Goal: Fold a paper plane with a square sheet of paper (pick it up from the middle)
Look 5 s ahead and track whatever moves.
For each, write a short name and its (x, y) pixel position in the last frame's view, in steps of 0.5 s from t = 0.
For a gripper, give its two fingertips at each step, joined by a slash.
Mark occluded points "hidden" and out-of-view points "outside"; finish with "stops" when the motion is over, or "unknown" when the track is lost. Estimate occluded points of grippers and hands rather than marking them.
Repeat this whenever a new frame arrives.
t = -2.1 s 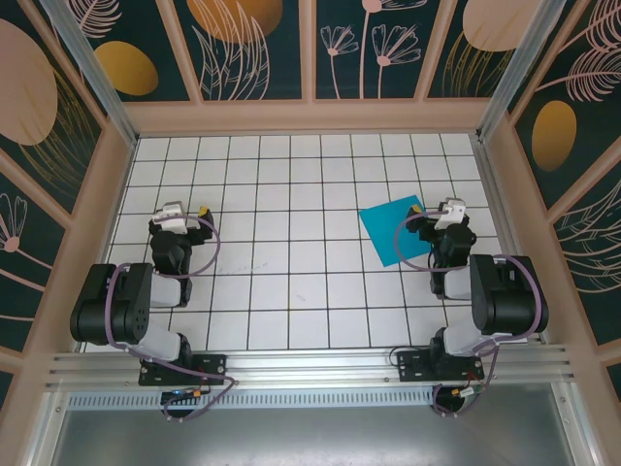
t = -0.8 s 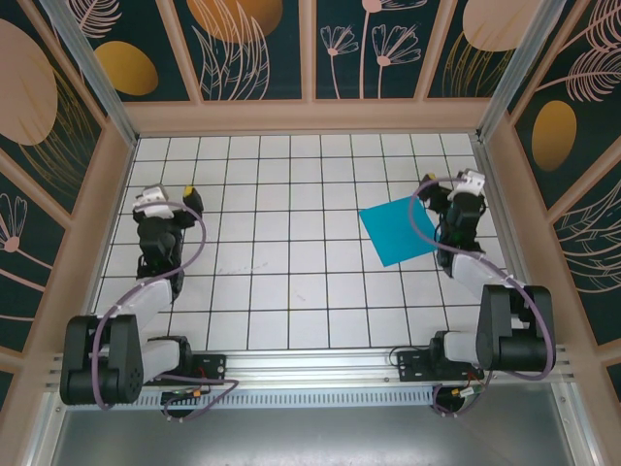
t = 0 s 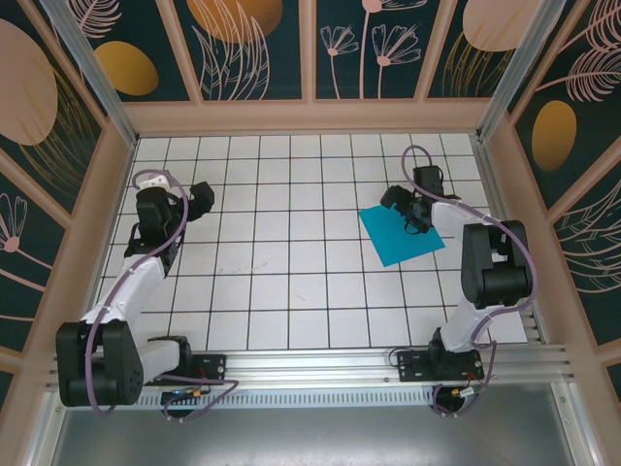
blue paper sheet: (401, 230) (388, 233) (328, 251) (331, 250) (350, 254) (350, 254) (350, 254) (350, 254) (325, 244) (312, 238) (318, 238)
robot's left gripper: (175, 201)/(204, 187) (183, 203)/(211, 190) (189, 203)/(216, 192) (191, 205)/(218, 193) (194, 207)/(220, 195) (197, 211)/(222, 199) (198, 212)/(223, 200) (198, 213)/(223, 200) (206, 213)/(229, 201) (236, 229)/(254, 216) (248, 233)/(265, 220)
robot's right gripper: (388, 201)/(413, 218) (372, 214)/(397, 230) (308, 237)/(336, 246) (298, 221)/(324, 225) (333, 223)/(360, 230) (334, 246)/(364, 242) (336, 254)/(365, 249) (338, 254)/(365, 249) (325, 245)/(335, 245) (304, 230)/(311, 232) (315, 233)/(331, 236)

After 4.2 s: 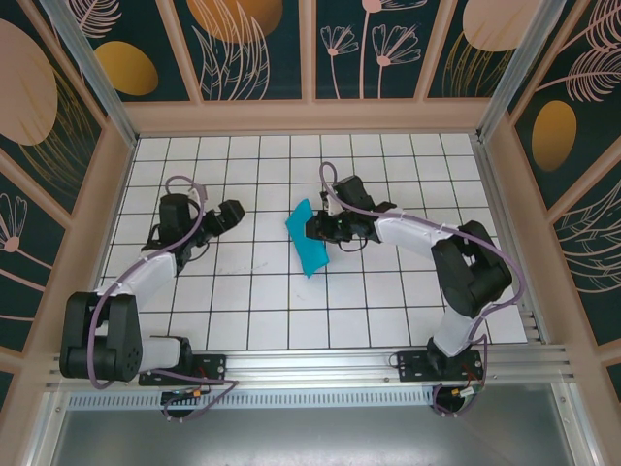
blue paper sheet: (309, 238) (314, 238) (320, 239) (325, 239) stops
robot's left gripper: (221, 220)/(241, 208) (242, 231)/(260, 218) (252, 233)/(269, 221) (270, 232)/(284, 221) (287, 227)/(300, 217) (285, 225)/(302, 212) (296, 223)/(308, 214) (298, 225)/(309, 216) (299, 226)/(308, 218) (307, 225)/(312, 221) (310, 228)/(313, 225)
robot's right gripper: (307, 233)/(313, 235) (311, 235)/(319, 238) (319, 232)/(335, 236) (330, 231)/(346, 234) (330, 233)/(346, 235) (329, 234)/(346, 235) stops

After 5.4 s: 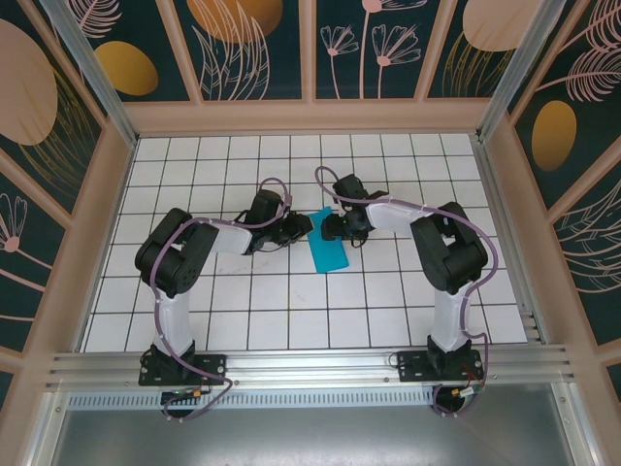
robot's right gripper: (328, 239)/(347, 238) (328, 239)/(347, 238) (328, 239)/(347, 238) (328, 239)/(347, 238) (328, 238)/(347, 238) (327, 233)/(348, 234) (320, 228)/(323, 228) (329, 234)/(330, 235) (336, 237)/(336, 237) (331, 229)/(332, 229) (333, 230)/(334, 231)

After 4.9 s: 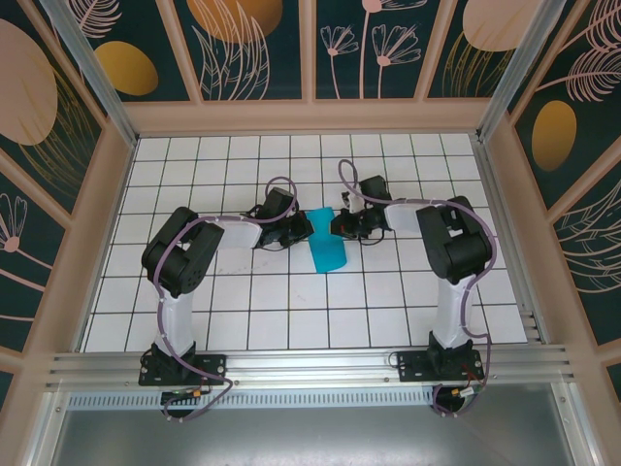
robot's right gripper: (330, 231)/(331, 231) (340, 219)/(341, 219) (327, 221)/(328, 221) (339, 209)/(339, 209) (327, 211)/(328, 211) (342, 202)/(343, 202) (331, 242)/(331, 242) (334, 252)/(334, 253) (344, 261)/(344, 261) (333, 239)/(333, 239) (341, 255)/(342, 255)

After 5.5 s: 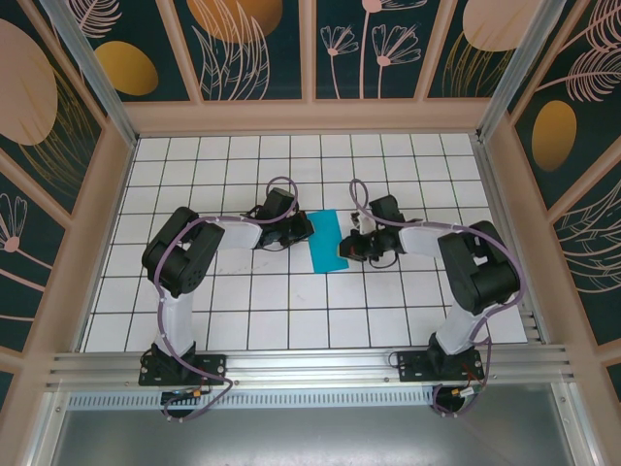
blue paper sheet: (325, 241) (325, 241) (323, 240) (314, 241) (306, 241) (303, 238) (306, 239) stops
robot's left gripper: (309, 233)/(310, 233) (309, 232)/(310, 232) (305, 224)/(311, 222) (271, 216)/(279, 211) (256, 241)/(265, 236) (265, 238)/(274, 232) (293, 240)/(300, 236) (308, 248)/(309, 247) (311, 252)/(311, 252) stops
robot's right gripper: (339, 254)/(339, 254) (342, 262)/(343, 262) (345, 252)/(346, 252) (335, 258)/(335, 258) (300, 259)/(301, 260) (318, 225)/(319, 225) (329, 223)/(330, 224) (330, 235)/(331, 235) (321, 248)/(321, 248) stops

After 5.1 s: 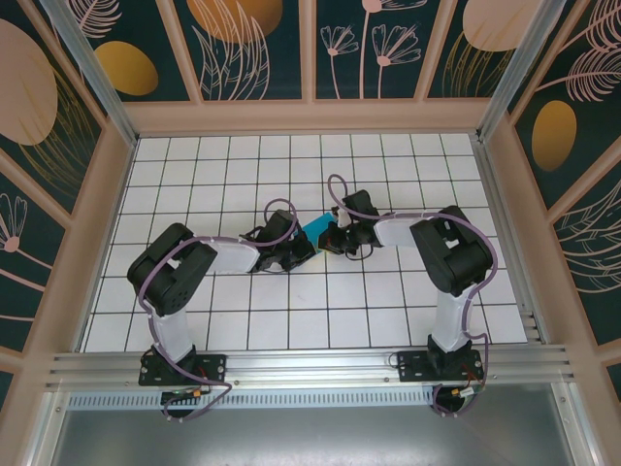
robot's left gripper: (313, 253)/(313, 253) (311, 254)/(311, 254) (310, 255)/(311, 254) (310, 254)/(311, 254) (320, 241)/(320, 241) (322, 248)/(322, 248) (318, 252)/(319, 252) (308, 260)/(309, 260) (300, 263)/(300, 263) (295, 268)/(295, 268) (284, 252)/(286, 252)
robot's right gripper: (318, 247)/(319, 247) (326, 241)/(326, 242) (350, 227)/(350, 227) (331, 230)/(332, 230) (330, 237)/(330, 237) (330, 237)/(330, 237) (330, 237)/(330, 238) (330, 238)/(331, 238) (330, 238)/(331, 238) (330, 238)/(331, 238) (332, 230)/(333, 230)

